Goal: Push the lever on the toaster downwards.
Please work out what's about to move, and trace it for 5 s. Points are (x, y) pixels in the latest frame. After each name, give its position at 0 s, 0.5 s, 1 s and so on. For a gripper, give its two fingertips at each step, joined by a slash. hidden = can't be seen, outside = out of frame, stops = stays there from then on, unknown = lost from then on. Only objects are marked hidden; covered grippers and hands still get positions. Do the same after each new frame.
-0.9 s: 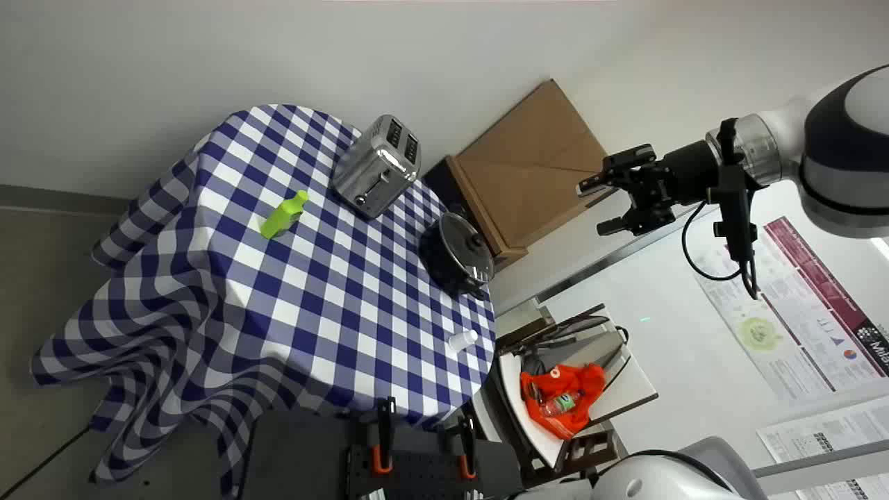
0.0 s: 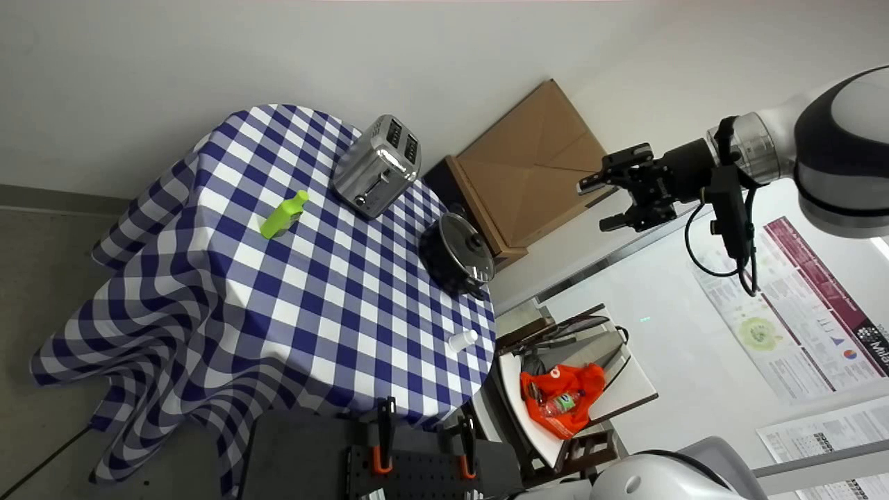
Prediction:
gripper: (601, 225)/(579, 191) (597, 192)/(576, 170) (558, 168)/(553, 164) (503, 154)/(502, 154) (485, 146)/(484, 146) (484, 147)/(483, 147) (470, 143)/(469, 143) (435, 142)/(434, 142) (409, 142)/(408, 142) (395, 148)/(394, 148) (395, 160)/(395, 160)

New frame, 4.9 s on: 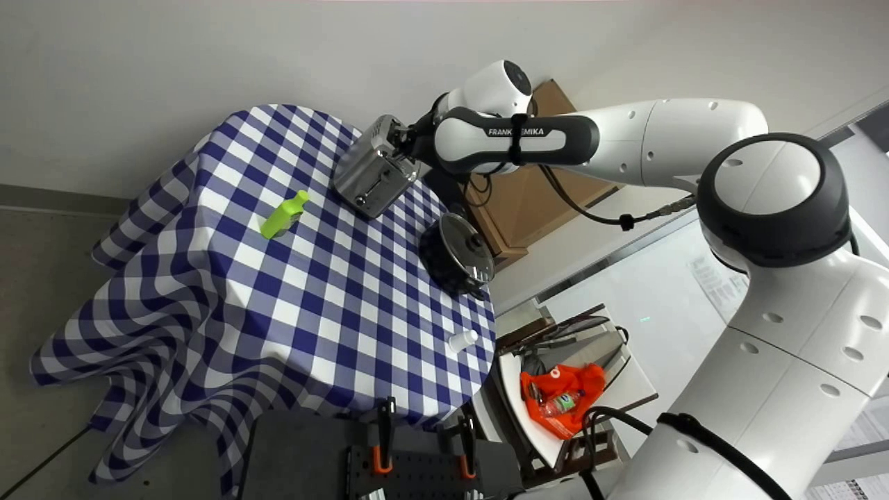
black toaster lever: (383, 176) (383, 176) (383, 177) (379, 181) (370, 189) stops
gripper: (396, 157)/(396, 157) (391, 167)/(391, 167) (387, 178)/(387, 178) (379, 185)/(379, 184) (370, 192)/(370, 192) (370, 191)/(369, 191) (368, 185)/(368, 185) (375, 161)/(374, 160) (399, 175)/(399, 175) (436, 200)/(435, 199) (465, 208)/(453, 196)

